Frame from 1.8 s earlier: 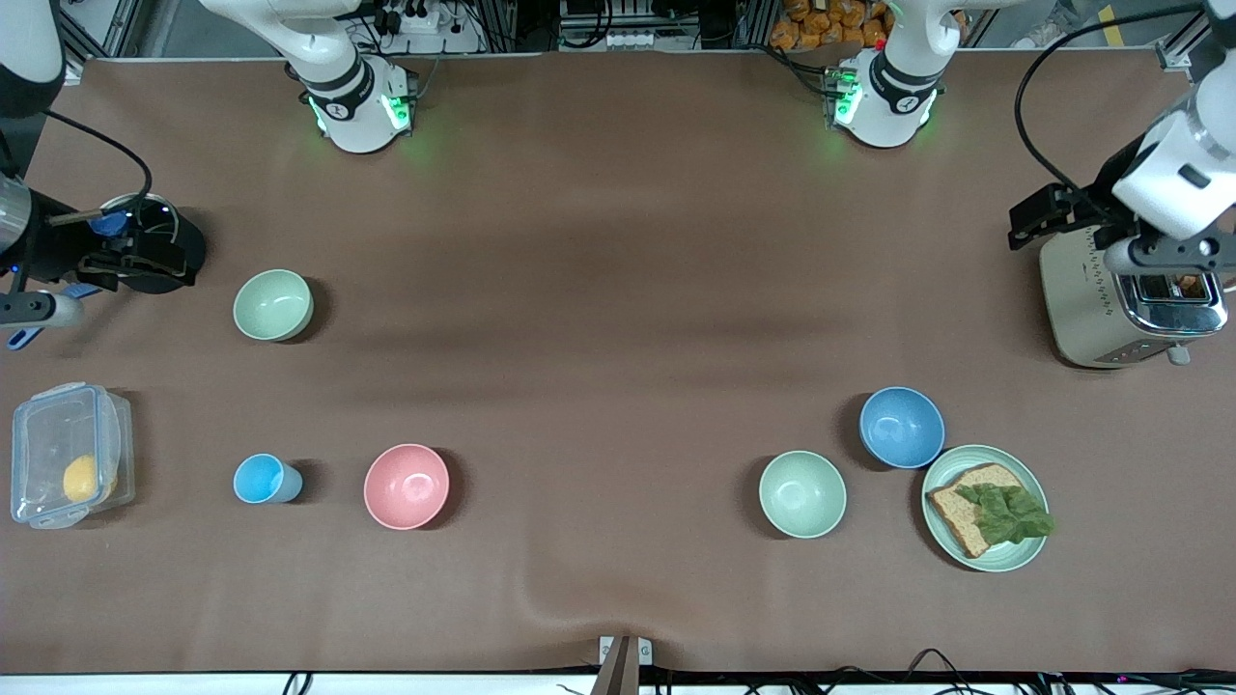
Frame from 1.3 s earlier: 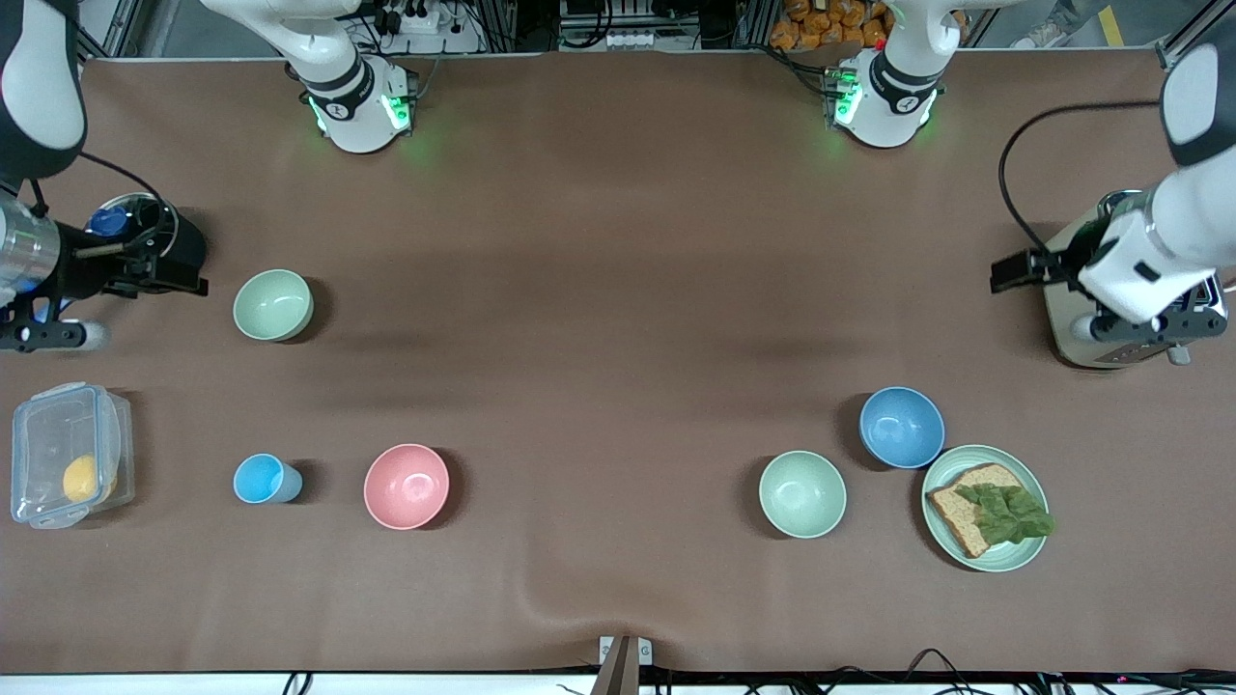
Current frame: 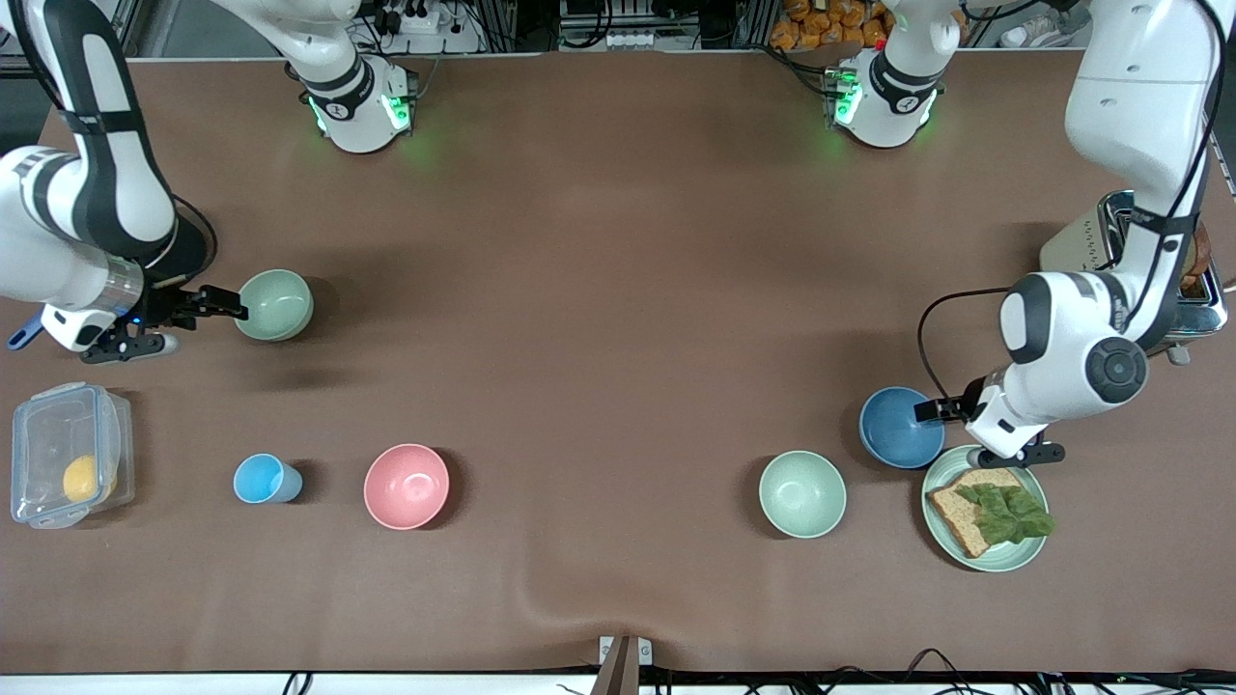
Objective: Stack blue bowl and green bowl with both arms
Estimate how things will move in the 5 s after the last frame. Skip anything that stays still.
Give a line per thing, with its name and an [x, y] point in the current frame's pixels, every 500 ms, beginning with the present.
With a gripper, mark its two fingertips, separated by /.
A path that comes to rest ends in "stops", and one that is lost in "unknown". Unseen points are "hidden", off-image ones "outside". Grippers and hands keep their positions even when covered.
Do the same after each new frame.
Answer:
green bowl: [272, 305] [272, 305] [274, 305] [277, 304] [285, 303] [338, 297] [398, 291] [492, 288] [567, 290] [598, 290] [624, 290]
blue bowl: [902, 427] [902, 427] [906, 433] [920, 417] [934, 389] [875, 363] [815, 337] [755, 306] [724, 288] stops
robot's left gripper: [921, 418]/[971, 412] [916, 432]/[958, 428] [934, 435]/[940, 435] [964, 426]/[966, 426] [971, 386]/[974, 385] [951, 369]/[954, 369] [850, 335]/[853, 334] [790, 303]/[793, 303] [764, 289]/[767, 288] stops
robot's right gripper: [195, 324]/[243, 314] [195, 324]/[241, 312] [218, 327]/[250, 317] [239, 324]/[240, 324] [249, 314]/[251, 314] [290, 300]/[292, 300] [357, 291]/[359, 292] [459, 283]/[461, 284] [537, 283]/[539, 283] [580, 281]/[581, 281] [590, 283]/[592, 284]

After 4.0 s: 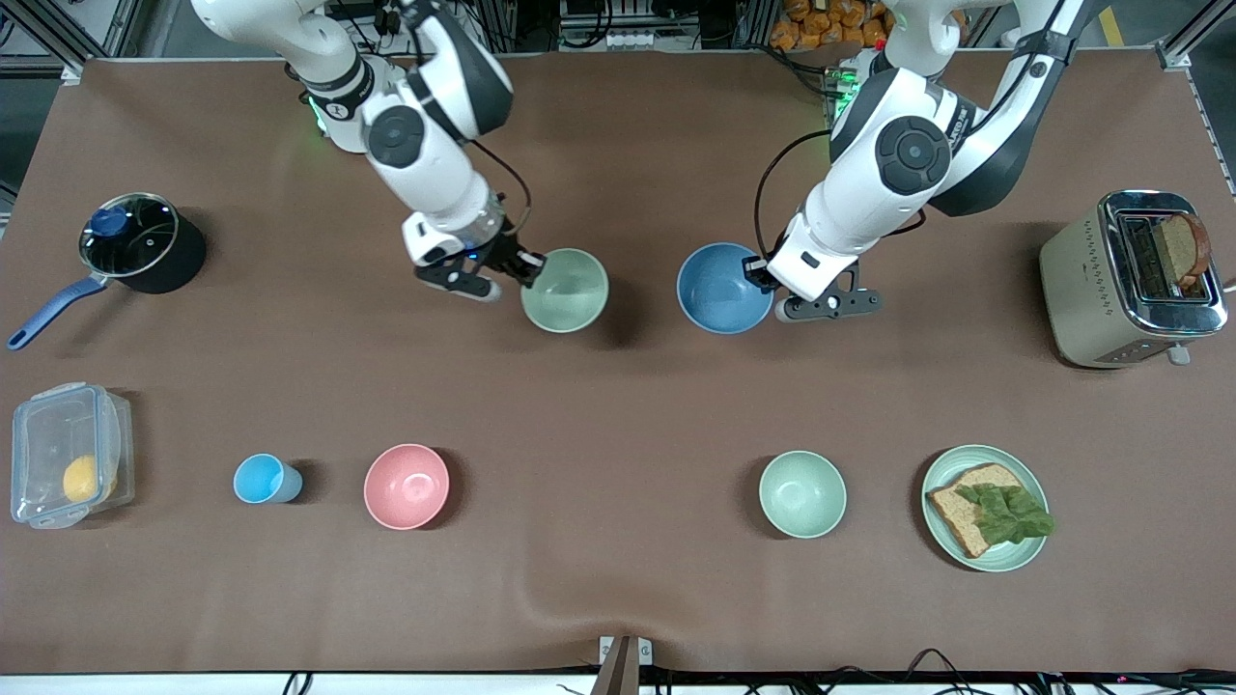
green bowl: [564, 290] [595, 290] [624, 290] stops
blue bowl: [724, 288] [724, 288] [724, 288] [723, 287] [700, 274] [672, 277] [644, 280] [623, 282] stops
robot's left gripper: [764, 288]/[767, 288] [765, 289]/[768, 289] [765, 289]/[768, 288] [763, 288]/[766, 287] [737, 274]/[740, 273] [700, 270]/[703, 270] [675, 277]/[677, 277] [659, 281]/[662, 281] [657, 285]/[660, 285] [645, 297]/[667, 296] [655, 320]/[709, 312]
robot's right gripper: [530, 283]/[531, 283] [579, 280]/[581, 281] [590, 283]/[592, 283] [577, 282]/[600, 289] [557, 288]/[594, 307] [559, 292]/[584, 328] [562, 297]/[575, 339] [573, 295]/[583, 337] [586, 291]/[593, 335] [586, 292]/[592, 335] [575, 300]/[582, 343]

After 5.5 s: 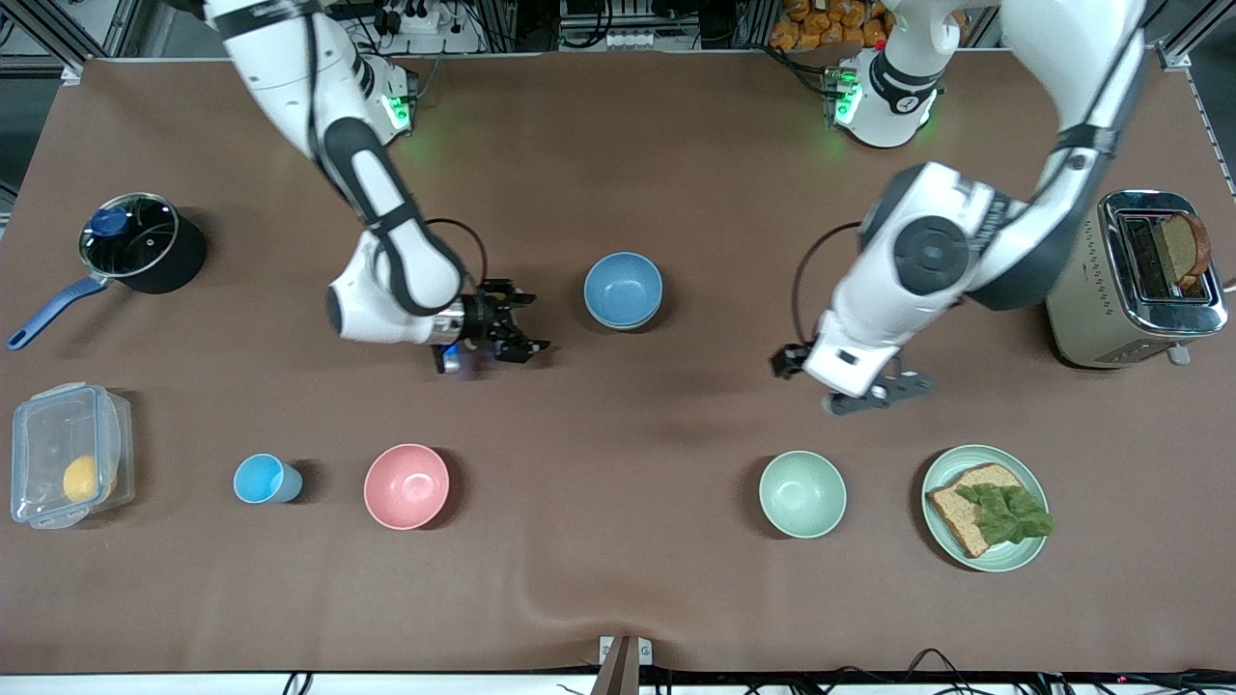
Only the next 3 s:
robot's left gripper: [789, 374]/[847, 360] [916, 390]/[980, 378] [978, 361]/[1050, 349] [987, 302]/[1063, 297] [1004, 251]/[1085, 251] [1023, 251]/[1102, 252] [1021, 251]/[1100, 252]
robot's right gripper: [533, 300]/[546, 342] [461, 289]/[482, 331] [356, 291]/[385, 330] [290, 289]/[327, 322] [197, 284]/[253, 297] [113, 275]/[179, 280] [100, 276]/[177, 268]

